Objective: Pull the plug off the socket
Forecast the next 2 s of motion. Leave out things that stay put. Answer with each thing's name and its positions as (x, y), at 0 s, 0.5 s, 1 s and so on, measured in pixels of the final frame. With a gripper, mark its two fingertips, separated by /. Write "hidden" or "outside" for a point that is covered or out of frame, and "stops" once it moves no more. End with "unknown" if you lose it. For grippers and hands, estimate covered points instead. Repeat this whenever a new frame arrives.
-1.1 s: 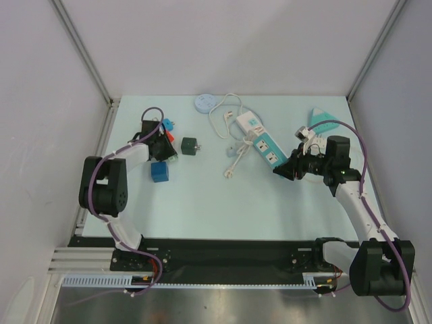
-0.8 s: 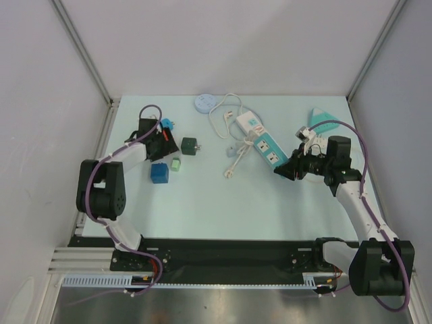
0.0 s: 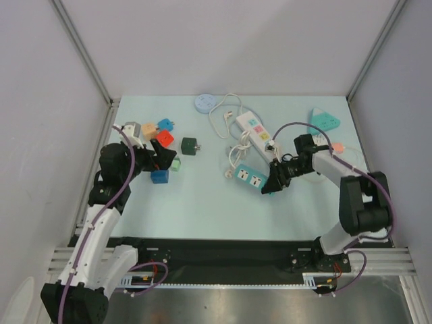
teal power strip: (255, 180) (257, 189) stops
robot's left gripper: (155, 151)/(175, 151) (153, 157)/(173, 159) (149, 157)/(170, 158) (142, 158)/(165, 159) (141, 159)/(164, 159)
robot's right gripper: (262, 191)/(264, 189) (262, 194)/(269, 191) (281, 172)/(296, 161) (315, 156)/(341, 155) (327, 154)/(354, 160)

